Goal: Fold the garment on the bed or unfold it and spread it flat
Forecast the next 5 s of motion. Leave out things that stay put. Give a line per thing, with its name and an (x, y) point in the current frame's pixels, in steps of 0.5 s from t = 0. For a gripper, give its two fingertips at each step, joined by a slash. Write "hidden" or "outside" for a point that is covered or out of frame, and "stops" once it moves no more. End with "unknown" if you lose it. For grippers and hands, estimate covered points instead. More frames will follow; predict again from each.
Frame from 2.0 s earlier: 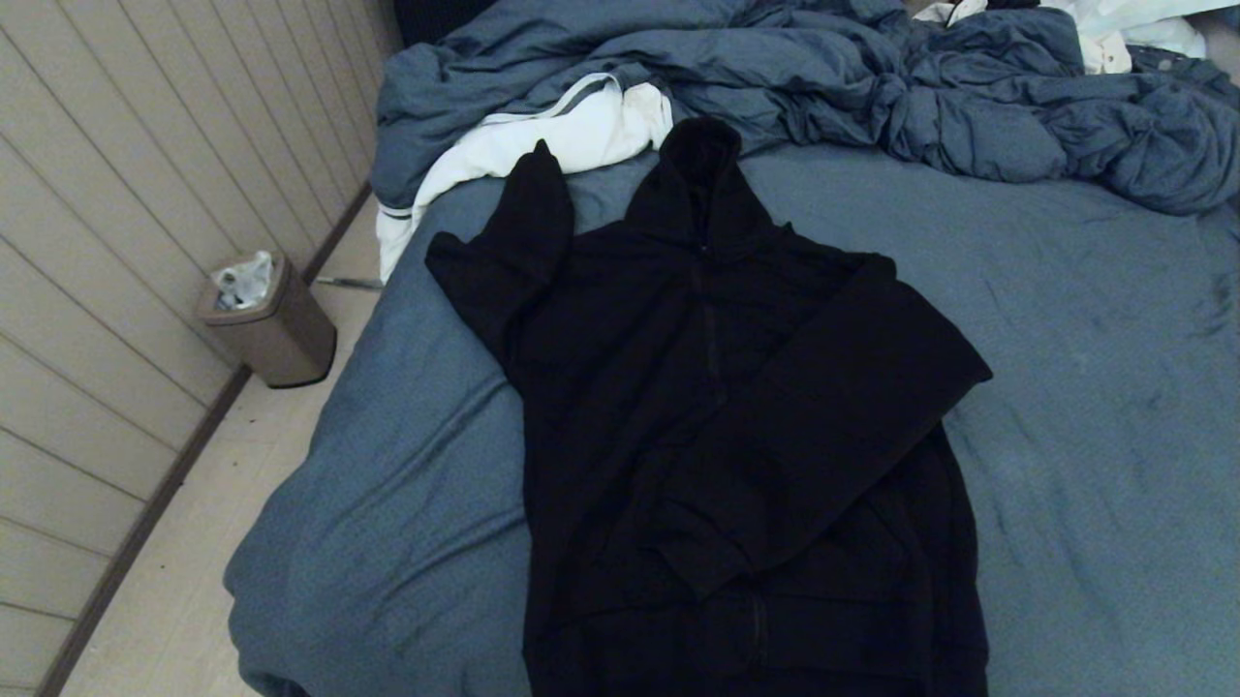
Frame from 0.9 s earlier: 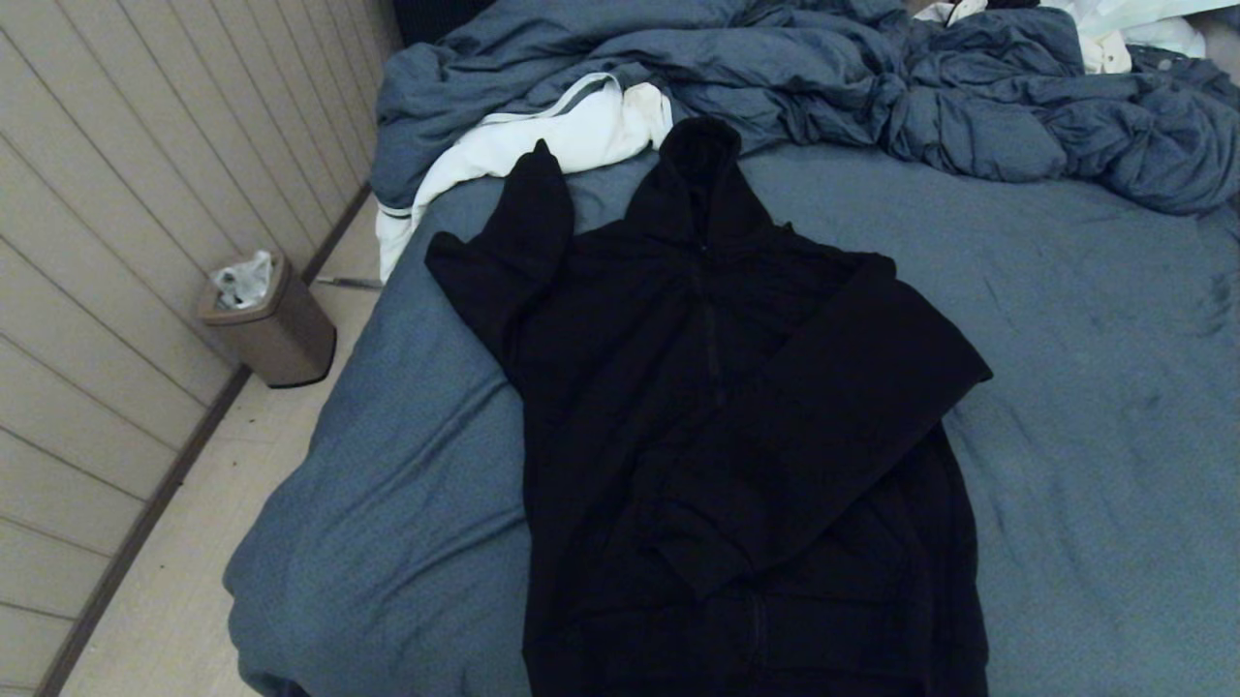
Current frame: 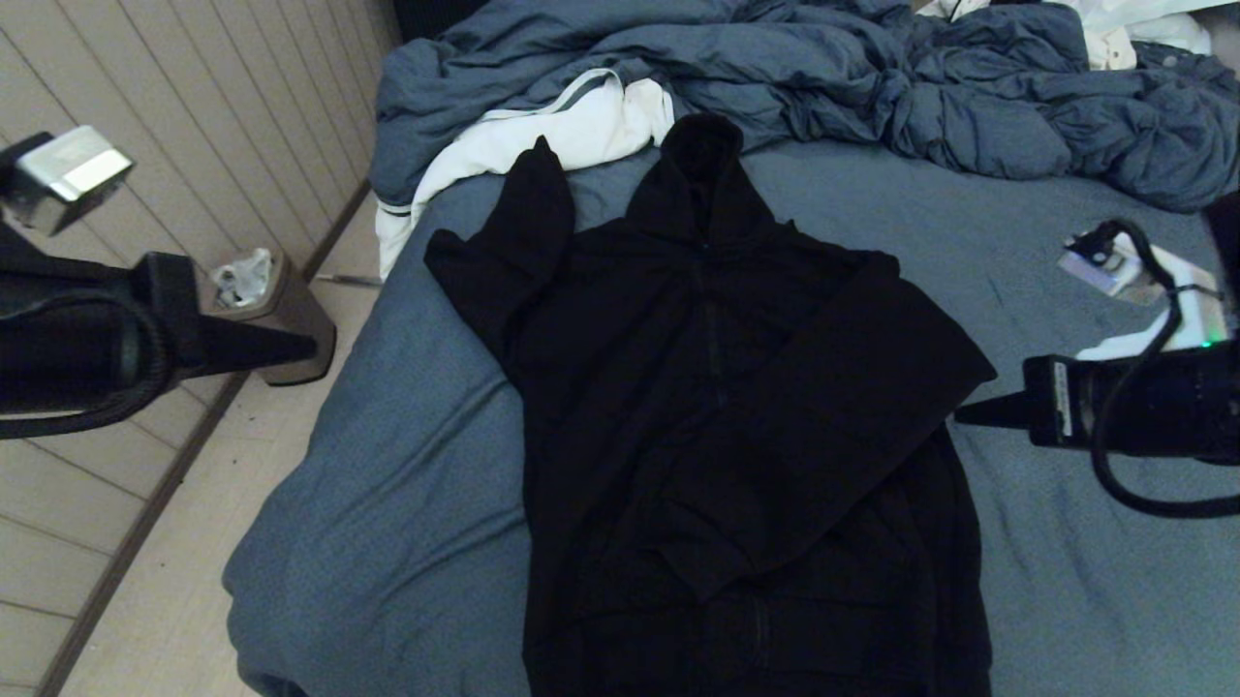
black zip-up hoodie: (727, 438) (727, 438) (727, 438) (727, 438) (727, 438) (727, 438) (727, 438) (728, 434) (746, 430) (764, 426) (771, 426)
robot's left gripper: (314, 342)/(316, 341) (450, 368)/(452, 367) (474, 379)/(475, 379) (478, 399)/(479, 398) (476, 410)/(477, 410) (476, 416)/(478, 415) stops
robot's right gripper: (966, 411)/(969, 411) (851, 463)/(853, 463) (775, 518)/(792, 512) (724, 539)/(781, 504) (700, 553)/(771, 506) (710, 543)/(751, 515) (751, 495)/(755, 492) (808, 436)/(813, 434) (1018, 327)/(1024, 327) outside outside

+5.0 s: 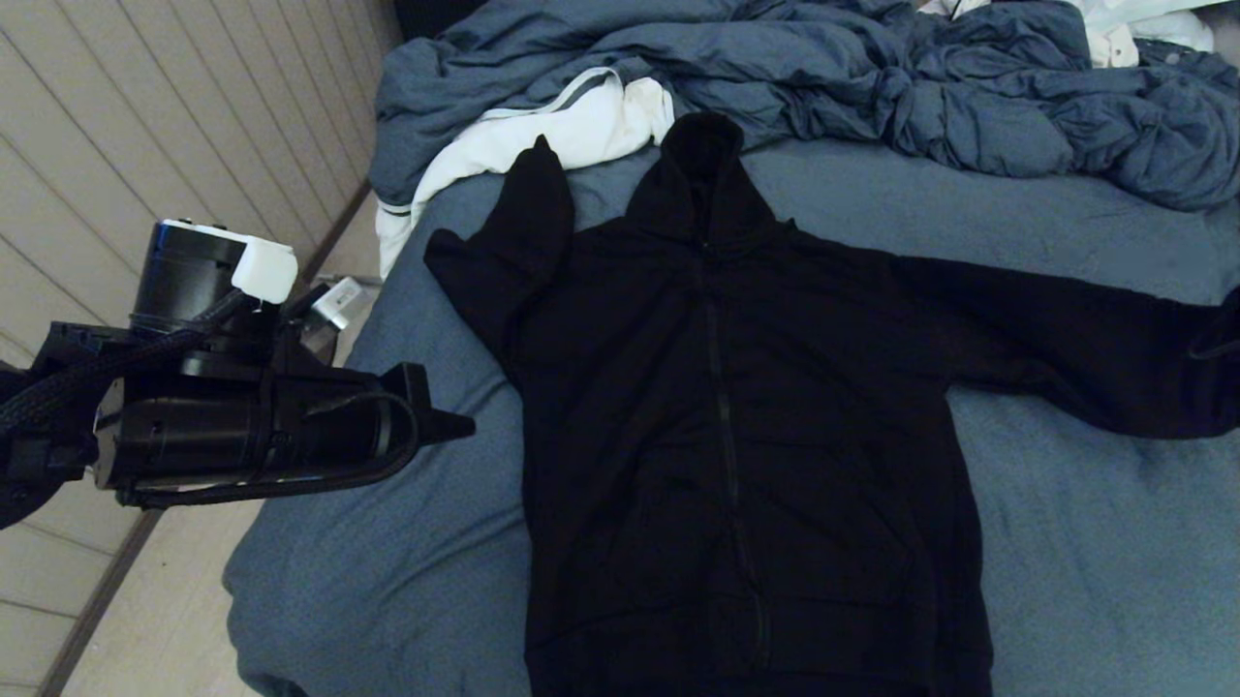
black zip-up hoodie: (771, 426) (760, 424) (750, 414) (750, 409) (765, 395) (752, 401) (734, 420) (726, 432) stops
robot's left gripper: (476, 423)/(478, 422) (476, 422)/(478, 421) (467, 414)/(468, 413) (467, 417)/(469, 416) (477, 408)/(478, 407) (474, 406)/(476, 405) (475, 388)/(476, 387) (476, 387)/(477, 386) (470, 383)/(472, 382) (382, 408)/(384, 408) (330, 444)/(332, 443)
robot's right gripper: outside (1163, 264)/(1170, 264) (921, 188)/(927, 188) (954, 154)/(960, 154) (1116, 74)/(1123, 76) (977, 94)/(983, 97) (839, 148)/(844, 150) (740, 194)/(744, 196) (706, 246)/(710, 248) (687, 278)/(691, 279) (678, 290)/(682, 291)

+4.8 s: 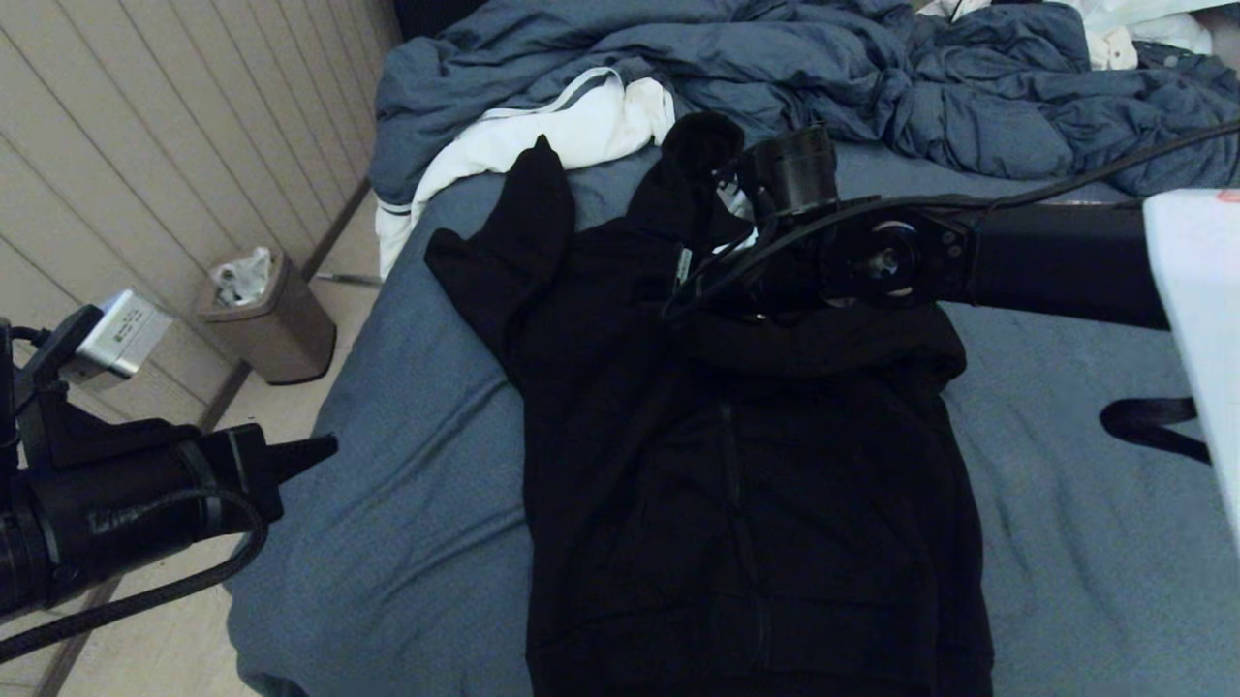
robot's left gripper: (335, 438)/(337, 437) (329, 445)/(331, 444) (323, 445)/(325, 444) (328, 433)/(330, 432) (371, 411)/(373, 410) (397, 486)/(399, 485) (456, 574)/(458, 574) (511, 606)/(513, 606) (529, 597)/(531, 597) (540, 583)/(543, 583) (572, 528)/(574, 527)
robot's right gripper: (678, 287)/(682, 288) (671, 288)/(675, 289) (643, 288)/(682, 295) (654, 271)/(722, 284) (816, 284)/(859, 295) (921, 370)/(924, 371) (969, 519)/(972, 519) (998, 613)/(1001, 613) (984, 620)/(987, 619) (981, 616)/(985, 615) (978, 594)/(981, 593)

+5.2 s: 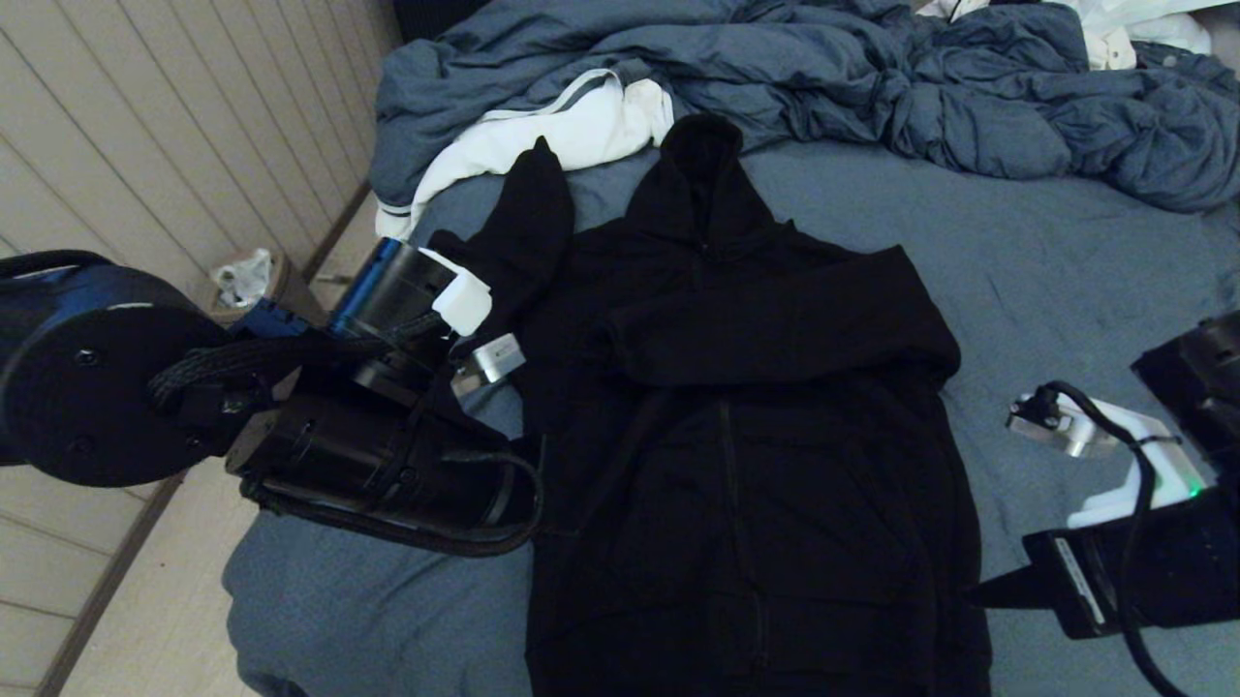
robot's left gripper: (580, 517)/(582, 517) (592, 511)/(594, 510) (569, 508)/(627, 501) (552, 558)/(642, 554) (560, 587)/(660, 594) (547, 603)/(647, 616) (551, 593)/(648, 604) (559, 584)/(654, 593) (564, 594)/(657, 604) (571, 597)/(661, 607) (592, 602)/(637, 607)
robot's right gripper: (975, 590)/(978, 589) (968, 585)/(971, 584) (969, 584)/(972, 583) (976, 602)/(979, 602) (986, 663)/(988, 663) (982, 678)/(985, 677) (975, 677)/(978, 676) (946, 628)/(988, 620) (929, 640)/(1003, 625) (915, 640)/(999, 623) (911, 648)/(1000, 632)

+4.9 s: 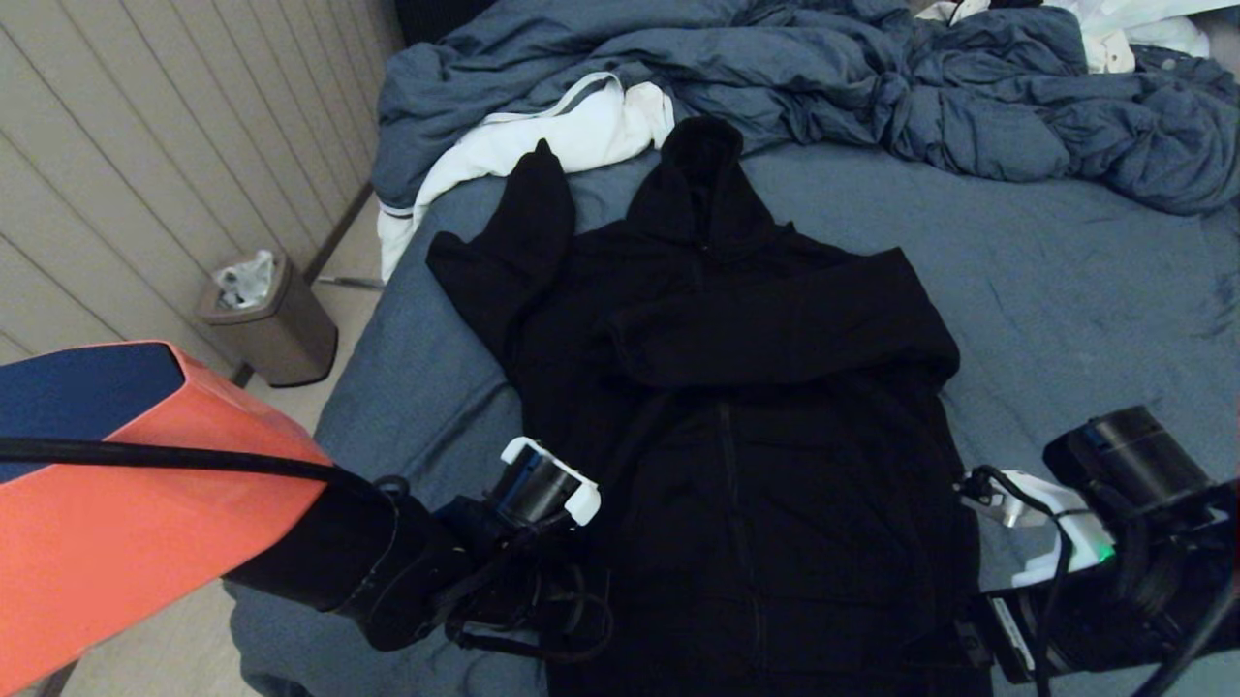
black zip-up hoodie: (725, 436) (725, 436) (725, 436) (725, 436) (725, 436) (725, 436) (725, 436) (728, 441) (735, 470) (740, 493) (741, 498)
robot's left gripper: (589, 603)/(638, 609) (620, 595)/(622, 596) (622, 593)/(624, 593) (621, 593)/(623, 594) (625, 607)/(627, 607) (624, 609)/(626, 609) (624, 609)/(626, 609) (619, 627)/(621, 627) outside outside outside
robot's right gripper: (912, 650)/(1000, 634) (896, 630)/(985, 618) (897, 651)/(988, 638) (905, 651)/(966, 641) (904, 665)/(984, 651) (905, 660)/(993, 645) (940, 651)/(962, 647) (962, 671)/(968, 670) outside outside outside

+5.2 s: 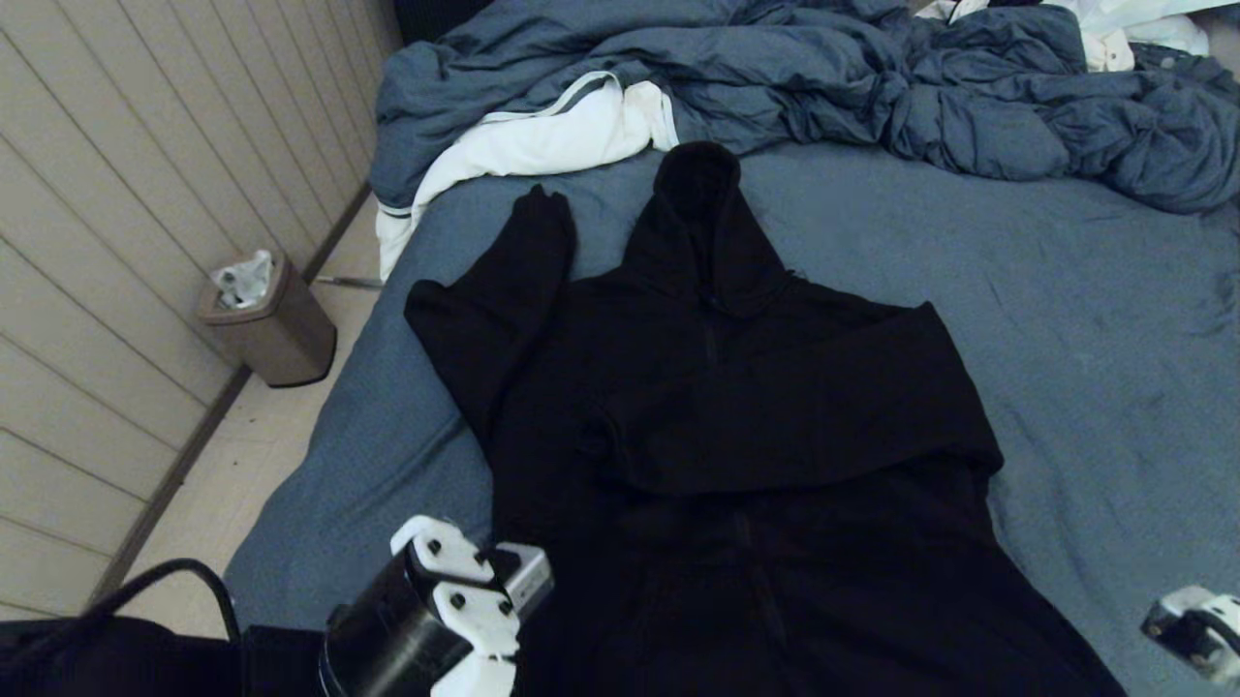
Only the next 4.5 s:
black zip-up hoodie: (740, 498) (742, 463) (725, 417) (722, 406) stops
robot's left gripper: outside (603, 539)/(605, 539) (612, 440)/(614, 439) (613, 412)/(615, 412) (606, 413)/(624, 408) (581, 395)/(639, 378) (536, 355)/(610, 326) (489, 331)/(563, 296) (500, 246)/(502, 244) (511, 248)/(513, 247)
robot's right gripper: outside (1015, 604)/(1021, 603) (942, 487)/(948, 487) (906, 454)/(912, 454) (894, 442)/(918, 442) (881, 432)/(944, 431) (887, 419)/(966, 418) (911, 380)/(999, 381) (916, 348)/(1007, 352) (902, 368)/(988, 370)

